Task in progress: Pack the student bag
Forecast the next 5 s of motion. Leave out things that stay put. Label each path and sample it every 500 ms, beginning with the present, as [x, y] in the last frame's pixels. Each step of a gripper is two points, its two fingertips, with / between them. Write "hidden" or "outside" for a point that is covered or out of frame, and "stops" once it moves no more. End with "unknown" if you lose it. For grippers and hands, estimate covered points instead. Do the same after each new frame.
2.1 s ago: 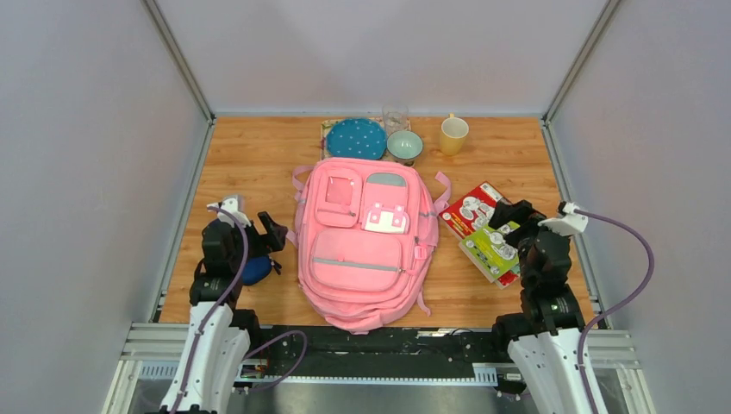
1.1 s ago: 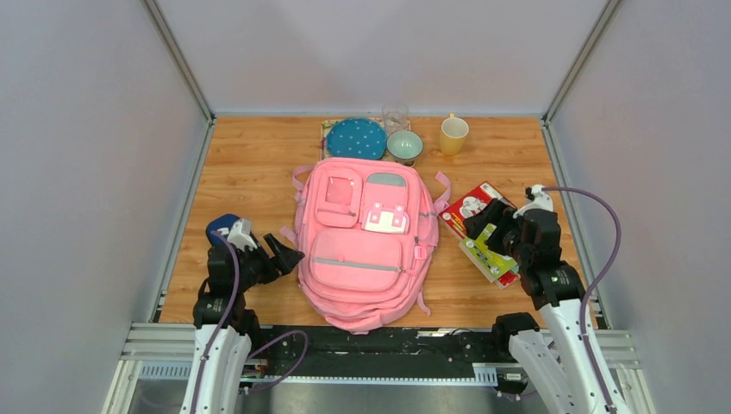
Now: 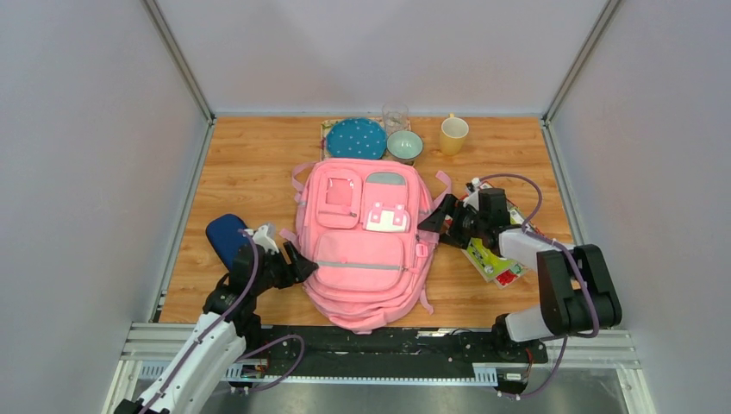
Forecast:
pink backpack: [365, 242] [369, 241] [373, 244] [374, 248] [376, 247] [380, 245] [379, 231] [375, 236] stops
robot's left gripper: [300, 271]/[316, 266] [303, 269]/[317, 266] [302, 258]/[318, 255] [306, 222]/[328, 221] [294, 272]/[314, 266] [313, 264]/[313, 264] [313, 221]/[313, 221] [284, 237]/[306, 236] [296, 253]/[316, 252] [330, 287]/[349, 295] [360, 294]/[379, 306]
robot's right gripper: [419, 225]/[437, 236] [423, 227]/[423, 227] [428, 245]/[428, 245] [431, 267]/[431, 267] [434, 264]/[434, 264] [434, 266]/[434, 266] [421, 268]/[423, 270] [417, 264]/[436, 275] [433, 260]/[454, 273] [424, 253]/[440, 263] [433, 258]/[433, 258]

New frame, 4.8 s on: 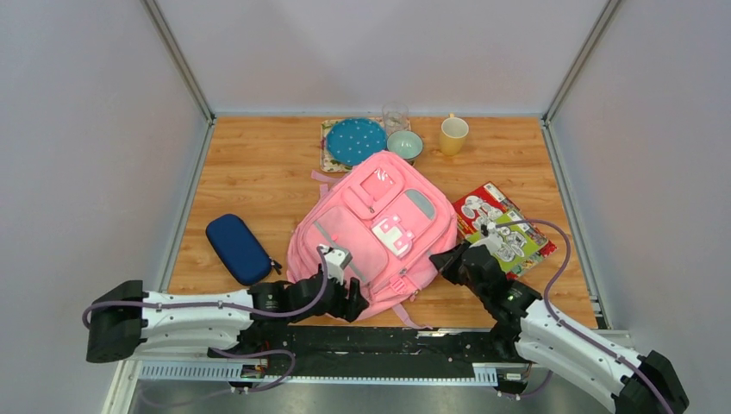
pink backpack: [371, 237] [375, 241] [378, 247] [381, 234] [387, 225] stops
robot's left gripper: [349, 293]/[368, 303] [383, 292]/[402, 304] [397, 299]/[412, 311] [375, 279]/[396, 289] [358, 274]/[379, 286] [375, 295]/[392, 312] [392, 295]/[407, 310] [399, 293]/[413, 309] [402, 288]/[415, 303] [402, 284]/[414, 298] [402, 277]/[408, 282]

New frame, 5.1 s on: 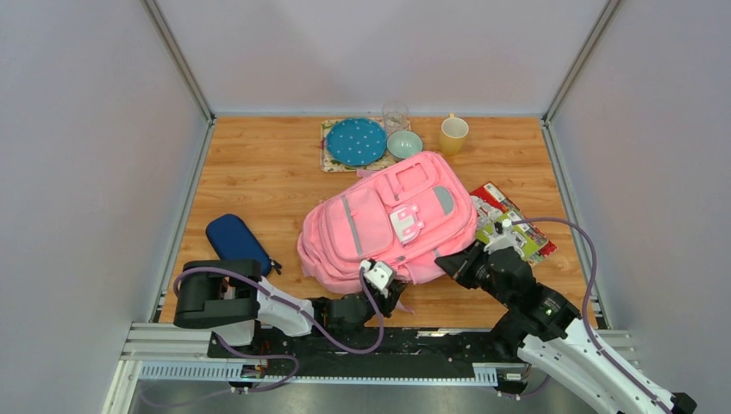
pink backpack: [387, 224] [387, 224] [387, 225] [387, 224] [383, 232] [381, 237] [384, 238] [386, 238] [386, 238] [378, 241] [368, 242]
robot's left gripper: [402, 276]/[407, 280] [403, 274]/[407, 277] [402, 280]/[402, 280] [376, 294]/[376, 294] [372, 312]/[372, 312] [379, 321]/[379, 321] [385, 323]/[385, 323] [395, 323]/[395, 323] [393, 323]/[393, 323] [382, 336]/[382, 336] [391, 334]/[391, 334]
robot's right gripper: [436, 261]/[436, 261] [436, 262]/[436, 262] [436, 264]/[436, 264] [438, 265]/[438, 265] [440, 266]/[440, 266] [444, 260]/[455, 264] [441, 277]/[457, 290] [411, 295]/[430, 306] [408, 292]/[408, 292] [412, 290]/[413, 290] [410, 276]/[412, 275]

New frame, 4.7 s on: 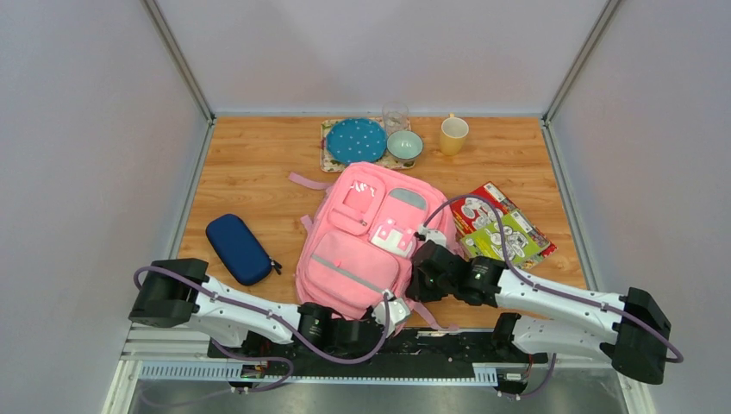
pink backpack: [371, 245] [366, 239] [363, 236] [367, 239] [370, 241] [370, 241] [371, 241] [377, 236] [381, 231] stops
robot's left gripper: [388, 344]/[388, 344] [383, 330]/[383, 330] [365, 329]/[365, 329] [383, 331]/[383, 331] [386, 330]/[386, 330] [387, 328]/[387, 328] [389, 329]/[389, 329] [381, 317]/[381, 317] [331, 296]/[331, 296] [321, 281]/[321, 281] [308, 282]/[317, 285]
robot's right gripper: [409, 292]/[411, 291] [420, 258]/[422, 258] [417, 248]/[435, 247] [411, 292]/[429, 296] [395, 293]/[411, 301] [396, 301]/[411, 308] [394, 300]/[406, 307] [411, 287]/[411, 287] [419, 283]/[419, 283] [412, 279]/[412, 279] [407, 283]/[412, 284]

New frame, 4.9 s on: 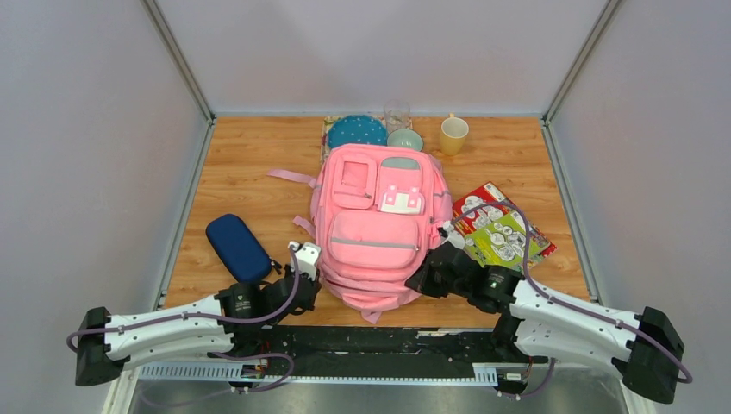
green book: [504, 242] [500, 244] [497, 245] [498, 245] [500, 245] [500, 247] [495, 244] [474, 245] [438, 257] [431, 261] [433, 264]
robot's left gripper: [316, 282]/[319, 283] [290, 271]/[316, 279] [393, 226]/[417, 246] [456, 223]/[473, 240] [461, 244]/[476, 258] [468, 252]/[471, 255] [466, 251]/[471, 253] [431, 249]/[435, 252] [387, 265]/[395, 270] [396, 250]/[412, 261] [401, 261]/[415, 270]
robot's right gripper: [408, 282]/[408, 282] [424, 259]/[450, 266] [500, 240]/[520, 264] [512, 249]/[526, 278] [510, 250]/[524, 278] [502, 249]/[516, 272] [499, 246]/[512, 270] [488, 240]/[499, 262] [466, 251]/[475, 272] [444, 258]/[458, 277] [438, 263]/[452, 282]

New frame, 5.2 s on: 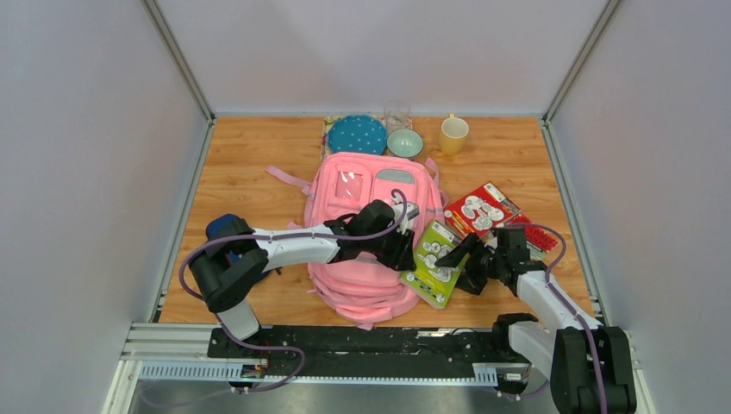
green book: [434, 264] [435, 263] [444, 259] [412, 217] [383, 205] [362, 200] stops
robot's left gripper: [409, 265]/[416, 270] [413, 269]/[422, 274] [420, 266]/[422, 268] [390, 238]/[394, 240] [364, 228]/[369, 229] [353, 229]/[355, 229] stops
robot's right gripper: [435, 262]/[448, 279] [436, 264]/[447, 277] [443, 256]/[459, 273] [452, 237]/[465, 249] [403, 258]/[416, 265] [388, 241]/[398, 248] [383, 236]/[391, 244] [376, 230]/[384, 238] [374, 218]/[380, 226] [375, 213]/[380, 217] [372, 212]/[377, 214]

